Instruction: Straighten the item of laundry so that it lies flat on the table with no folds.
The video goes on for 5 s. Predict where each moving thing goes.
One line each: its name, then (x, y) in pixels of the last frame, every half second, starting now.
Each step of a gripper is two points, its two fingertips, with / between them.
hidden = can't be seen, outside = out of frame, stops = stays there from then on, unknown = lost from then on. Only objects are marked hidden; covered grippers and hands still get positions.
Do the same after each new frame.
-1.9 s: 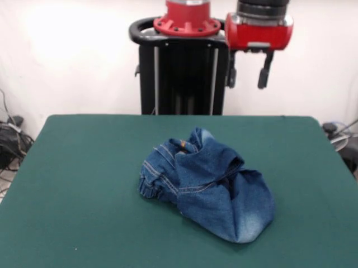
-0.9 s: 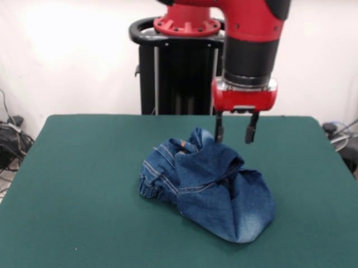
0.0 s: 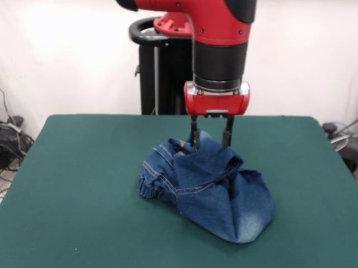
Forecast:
gripper: (224, 145)/(203, 146) (209, 136)/(186, 137) (176, 139)/(150, 139) (185, 145)/(159, 146) (197, 160)/(171, 161) (186, 166)/(160, 167) (159, 164)/(132, 165) (164, 168)/(138, 169) (168, 181)/(144, 183) (187, 180)/(164, 183) (195, 175)/(174, 179)

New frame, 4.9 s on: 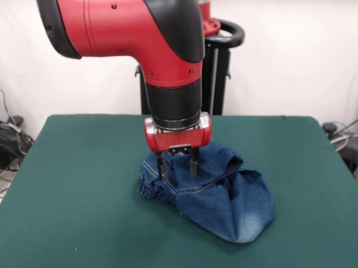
gripper: (195, 175)/(173, 179) (182, 179)/(159, 183) (146, 182)/(122, 185) (141, 183)/(116, 188) (152, 184)/(127, 189) (160, 184)/(136, 189) (162, 165)/(139, 170) (164, 153)/(141, 158) (173, 177)/(151, 183) (181, 198)/(161, 204) (174, 225)/(154, 231)

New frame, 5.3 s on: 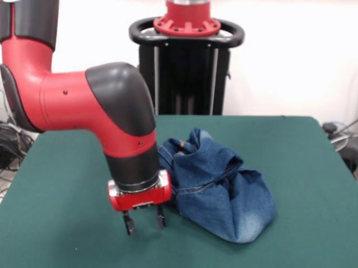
gripper: (165, 229)/(144, 235) (141, 196)/(118, 201) (118, 139)/(91, 142) (123, 123)/(98, 125) (152, 120)/(130, 123) (217, 123)/(197, 128) (245, 131)/(226, 137) (216, 130)/(197, 135) (183, 126)/(162, 129) (181, 126)/(160, 130) (184, 137)/(164, 141)

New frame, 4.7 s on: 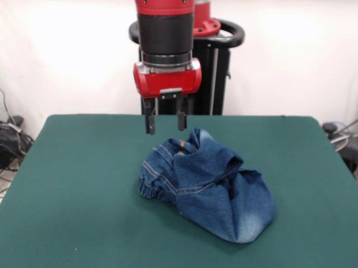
blue denim jeans: (209, 186) (209, 186) (209, 186) (208, 187) (203, 188) (201, 189) (203, 189) (205, 192) (207, 197) (209, 203) (209, 207)
gripper: (182, 130)/(161, 133) (189, 144)/(170, 149) (193, 155)/(174, 161) (184, 168)/(165, 174) (160, 181)/(139, 186) (156, 184)/(136, 188) (159, 173)/(138, 178) (186, 186)/(167, 191) (209, 198)/(191, 205) (211, 229)/(192, 235) (208, 236)/(189, 242)

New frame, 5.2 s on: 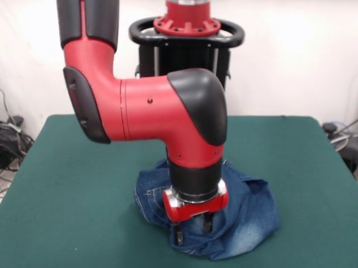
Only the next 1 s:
gripper: (208, 236)/(188, 243) (207, 238)/(188, 245) (198, 226)/(177, 232)

